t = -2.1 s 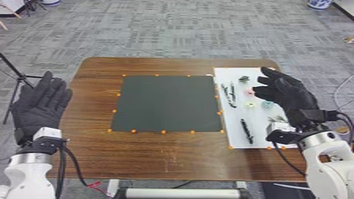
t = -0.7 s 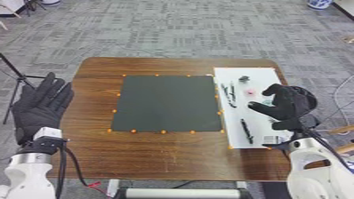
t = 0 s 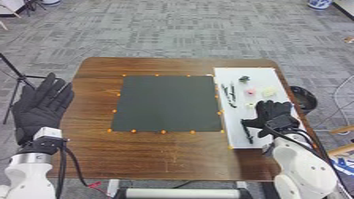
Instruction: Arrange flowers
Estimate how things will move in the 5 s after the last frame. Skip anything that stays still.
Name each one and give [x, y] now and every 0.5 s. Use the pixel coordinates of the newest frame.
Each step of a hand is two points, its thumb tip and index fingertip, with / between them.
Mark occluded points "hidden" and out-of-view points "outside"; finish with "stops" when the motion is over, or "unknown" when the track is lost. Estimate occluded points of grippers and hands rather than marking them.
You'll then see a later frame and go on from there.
straight dark green leafy stem: [247, 131] [247, 131] [247, 131] [246, 131] [239, 126] [227, 117] [184, 106] [150, 108] [143, 112] [139, 116] [139, 115]
left black-gloved robot hand: [27, 87]/[52, 74] [26, 87]/[52, 74] [26, 87]/[51, 75] [25, 88]/[49, 75] [20, 92]/[44, 79] [13, 98]/[38, 86] [1, 104]/[25, 92] [6, 101]/[31, 90] [3, 98]/[27, 87] [0, 97]/[23, 85] [2, 97]/[27, 85]
right black-gloved robot hand: [243, 122]/[258, 105] [239, 131]/[251, 112] [243, 134]/[250, 115] [241, 133]/[244, 117] [234, 127]/[239, 113] [222, 117]/[228, 103] [181, 105]/[186, 93] [146, 106]/[151, 94] [139, 110]/[144, 99] [136, 114]/[140, 103] [136, 112]/[141, 101]

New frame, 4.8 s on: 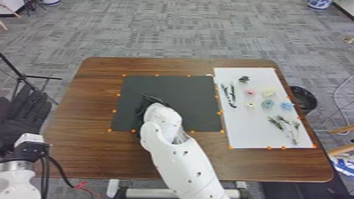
right black-gloved robot hand: [136, 113]/[142, 102] [136, 112]/[141, 101] [133, 113]/[139, 102] [131, 113]/[137, 103] [130, 113]/[138, 100] [132, 110]/[142, 95] [134, 107]/[145, 91] [127, 111]/[137, 96] [124, 112]/[134, 98] [143, 92]/[157, 79] [194, 77]/[210, 64]

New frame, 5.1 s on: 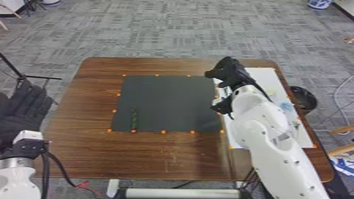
branching green sprig: [285, 128] hidden [285, 128] [285, 128] [285, 128] [285, 128] [285, 127] [286, 126] [285, 124] [271, 102] [222, 87]
left black-gloved robot hand: [1, 95]/[26, 81] [0, 91]/[23, 78] [0, 97]/[14, 81] [0, 97]/[17, 81] [1, 85]/[28, 73] [3, 83]/[30, 71] [7, 84]/[33, 72] [8, 86]/[34, 74] [9, 89]/[34, 77] [7, 92]/[33, 80] [5, 94]/[33, 82]
right black-gloved robot hand: [206, 75]/[222, 61] [257, 92]/[276, 78] [281, 109]/[296, 92] [290, 110]/[310, 100] [283, 120]/[303, 108] [287, 130]/[303, 115] [287, 132]/[300, 119] [288, 130]/[298, 118] [290, 124]/[298, 115] [278, 104]/[286, 95] [229, 88]/[237, 78]

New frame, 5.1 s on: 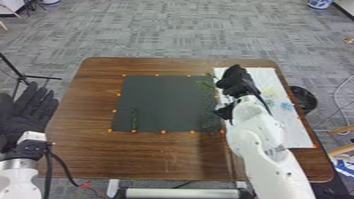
branching green sprig: [211, 85] [196, 93] [181, 102] [165, 111] [162, 114] [157, 112] [148, 123] [148, 123] [148, 123] [149, 123] [153, 121]
left black-gloved robot hand: [5, 95]/[33, 83] [12, 93]/[38, 82] [18, 92]/[44, 82] [25, 91]/[49, 81] [30, 90]/[53, 80] [34, 87]/[58, 78] [32, 87]/[56, 78] [31, 87]/[55, 78] [30, 88]/[54, 79] [33, 88]/[57, 78] [34, 88]/[58, 78]
right black-gloved robot hand: [217, 85]/[225, 75] [200, 93]/[207, 82] [183, 101]/[189, 90] [165, 109]/[171, 98] [161, 114]/[168, 103] [158, 116]/[165, 104] [158, 112]/[169, 98] [155, 117]/[165, 100] [153, 121]/[161, 103] [154, 124]/[157, 106] [156, 124]/[159, 107]

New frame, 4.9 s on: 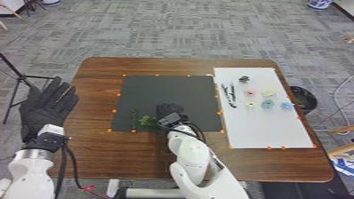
branching green sprig: [152, 122] [155, 118] [155, 118] [155, 118] [155, 118] [155, 118] [157, 118] stops
left black-gloved robot hand: [34, 88]/[58, 78] [34, 88]/[59, 78] [35, 89]/[60, 79] [32, 90]/[56, 81] [24, 91]/[49, 81] [25, 92]/[50, 81] [26, 91]/[51, 81] [23, 90]/[48, 80] [23, 87]/[49, 77] [23, 84]/[50, 74] [24, 81]/[52, 71]
right black-gloved robot hand: [155, 125]/[158, 108] [158, 120]/[161, 103] [158, 119]/[161, 102] [155, 113]/[161, 94] [164, 118]/[169, 101] [162, 126]/[164, 111] [156, 130]/[160, 114] [171, 112]/[179, 94] [190, 103]/[198, 85] [208, 98]/[216, 79] [226, 93]/[234, 74]

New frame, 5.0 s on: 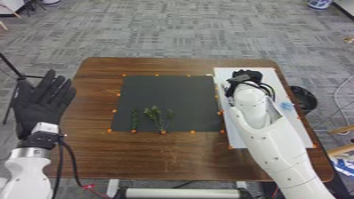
V-shaped dark green stem: [229, 96] [229, 96] [229, 96] hidden hidden [227, 100] [228, 100] [230, 97] [230, 94] [217, 94] [195, 101]
left black-gloved robot hand: [24, 81]/[52, 71] [33, 82]/[60, 71] [39, 84]/[65, 72] [39, 86]/[64, 74] [43, 85]/[67, 73] [43, 86]/[67, 74] [44, 87]/[69, 77] [45, 87]/[70, 77] [45, 87]/[70, 78] [42, 87]/[67, 77] [37, 86]/[63, 75]
right black-gloved robot hand: [226, 93]/[234, 74] [226, 96]/[231, 79] [222, 99]/[226, 83] [215, 101]/[220, 85] [210, 95]/[218, 77] [223, 103]/[235, 85] [219, 104]/[228, 86] [224, 93]/[230, 85] [225, 99]/[230, 85] [212, 99]/[219, 85] [191, 104]/[198, 91]

